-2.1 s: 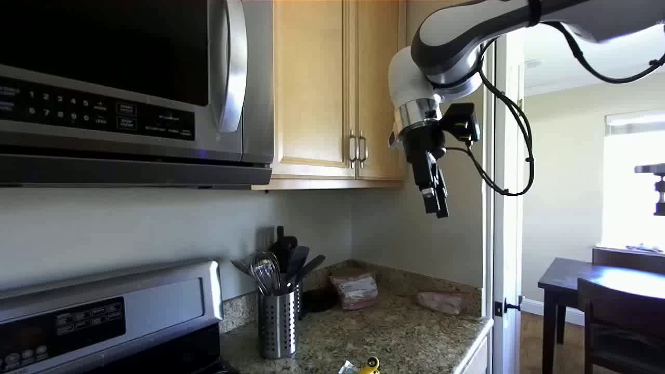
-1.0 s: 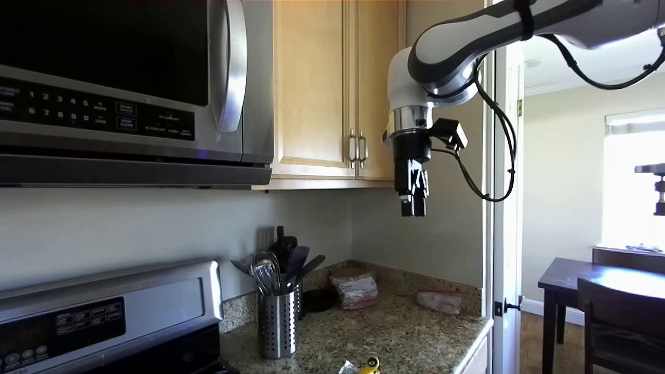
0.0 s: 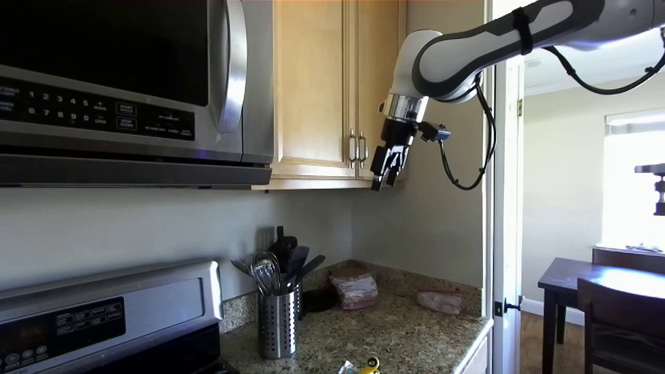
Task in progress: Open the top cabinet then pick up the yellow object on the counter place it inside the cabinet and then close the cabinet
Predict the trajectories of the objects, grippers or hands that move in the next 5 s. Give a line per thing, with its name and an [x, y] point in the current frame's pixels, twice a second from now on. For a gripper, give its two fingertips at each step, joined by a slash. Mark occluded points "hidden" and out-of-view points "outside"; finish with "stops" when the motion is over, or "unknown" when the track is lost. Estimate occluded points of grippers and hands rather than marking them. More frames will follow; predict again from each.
wooden cabinet door: [314, 88] [314, 88] [314, 88] [314, 88] [314, 88] [314, 88] [314, 88] [315, 88] [317, 88] [325, 88] [336, 88]
gripper: [389, 184]/[376, 189] [387, 177]/[372, 182] [378, 158]/[361, 163] [373, 157]/[356, 160] [366, 155]/[354, 155] [363, 154]/[348, 154] [357, 155]/[349, 155] [356, 152]/[353, 153] [364, 151]/[361, 152] [378, 149]/[375, 149] [393, 144]/[391, 144]

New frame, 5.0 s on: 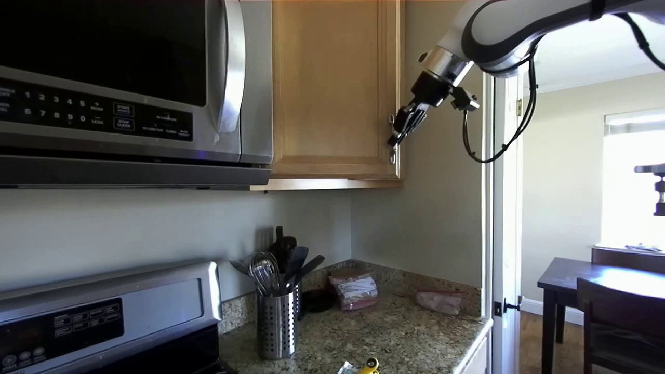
wooden cabinet door: [336, 88] [343, 88] [343, 88] [343, 88] [343, 88] [343, 88] [343, 88] [341, 88] [323, 88] [312, 87] [311, 87]
gripper: [393, 144]/[391, 144] [402, 135]/[400, 136] [406, 144]/[405, 148] [418, 168]/[418, 178] [443, 166]/[441, 180] [445, 161]/[436, 174] [416, 158]/[400, 167] [395, 150]/[380, 158] [382, 141]/[366, 148] [388, 175]/[370, 187] [384, 202]/[366, 215]

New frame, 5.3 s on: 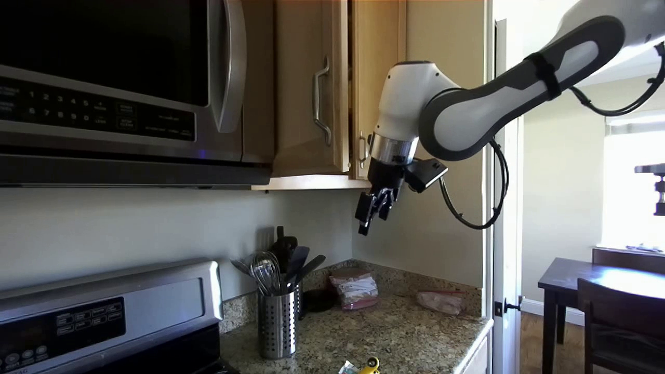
gripper: [381, 217]/[363, 231] [372, 257]/[354, 272] [370, 296]/[353, 315] [370, 297]/[353, 317] [379, 332]/[365, 353] [382, 349]/[370, 370] [378, 354]/outside [361, 347]/[351, 368] [359, 360]/outside [355, 373]/outside outside

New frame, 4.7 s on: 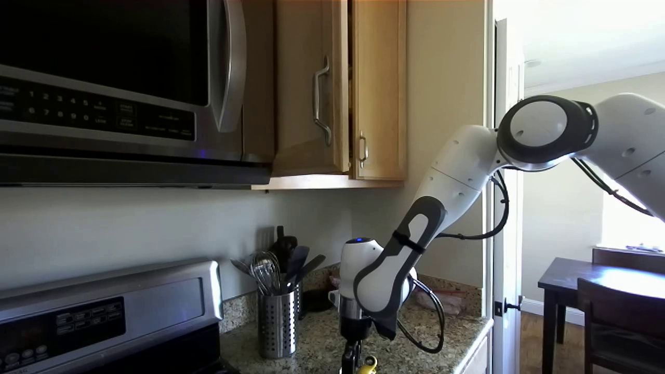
packet with yellow clip: [363, 370] [365, 367] [371, 347] [373, 300] [372, 255] [367, 219] [359, 188] [353, 163] hidden hidden hidden
gripper: [354, 373]/outside outside [359, 355]/[358, 357] [361, 308]/[360, 309] [361, 261]/[360, 262] [351, 218]/[350, 219] [341, 184]/[339, 185] [333, 162]/[332, 162] [315, 160]/[313, 160] [299, 160]/[298, 161] [293, 164]/[287, 167]

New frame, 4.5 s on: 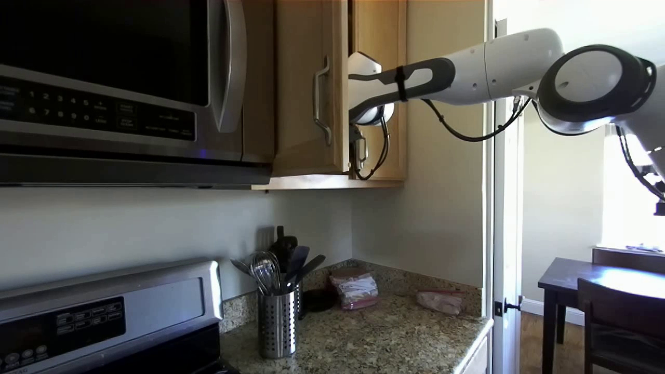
gripper: [298, 161]/[297, 162] [293, 163]/[287, 166] [296, 150]/[284, 156] [299, 153]/[285, 160] [302, 157]/[288, 163] [320, 147]/[305, 151] [346, 146]/[331, 150] [375, 165]/[363, 170] [403, 207]/[393, 214] [409, 228]/[401, 237] [404, 225]/[399, 232]

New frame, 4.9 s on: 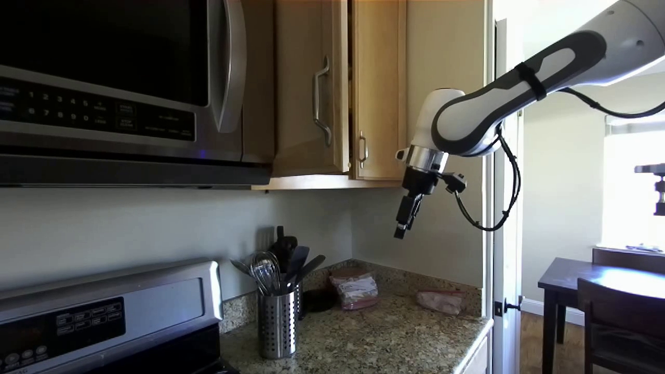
wooden cabinet door: [311, 87] [311, 87] [311, 87] [311, 87] [311, 87] [311, 87] [312, 87] [322, 87] [333, 88] stops
gripper: [406, 228]/[399, 237] [408, 203]/[411, 204] [396, 170]/[407, 163] [379, 135]/[399, 114] [356, 123]/[371, 99] [325, 127]/[327, 108] [328, 124]/[326, 114] [345, 125]/[342, 120] [374, 132]/[371, 130] [408, 139]/[400, 143] [407, 138]/[393, 150]

